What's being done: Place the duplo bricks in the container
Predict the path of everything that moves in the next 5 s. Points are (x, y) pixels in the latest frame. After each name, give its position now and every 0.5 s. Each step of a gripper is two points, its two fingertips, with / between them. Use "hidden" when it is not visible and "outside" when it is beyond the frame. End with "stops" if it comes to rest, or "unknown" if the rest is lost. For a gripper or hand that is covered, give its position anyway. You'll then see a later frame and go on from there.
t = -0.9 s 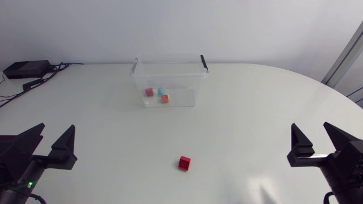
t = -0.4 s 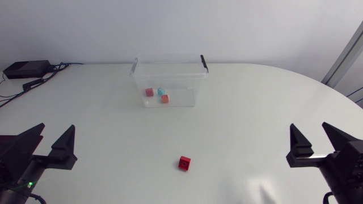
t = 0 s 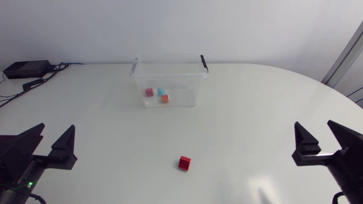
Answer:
red duplo brick: (184, 163) (184, 163) (184, 163) (184, 163) (184, 163) (183, 163) (189, 145) (196, 101) (196, 61) (188, 65) (179, 84)
robot's right gripper: (291, 125)/(325, 124) (244, 134)/(267, 122) (207, 159)/(221, 134) (191, 178)/(201, 154) (182, 180)/(192, 157) (183, 171)/(188, 161) (185, 167)/(188, 162) (201, 96)/(206, 93) (194, 58)/(199, 57) (186, 68)/(200, 63) (208, 44)/(231, 39)

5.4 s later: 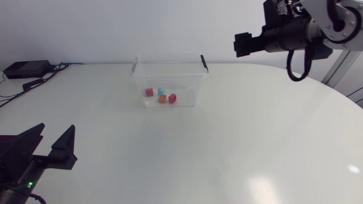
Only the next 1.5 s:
robot's left gripper: (47, 126)/(79, 129) outside/(36, 129) outside/(0, 140) (9, 135)/(44, 128)
robot's right gripper: (233, 51)/(261, 45) (261, 86)/(293, 78) (288, 97)/(326, 89) (289, 105)/(326, 98)

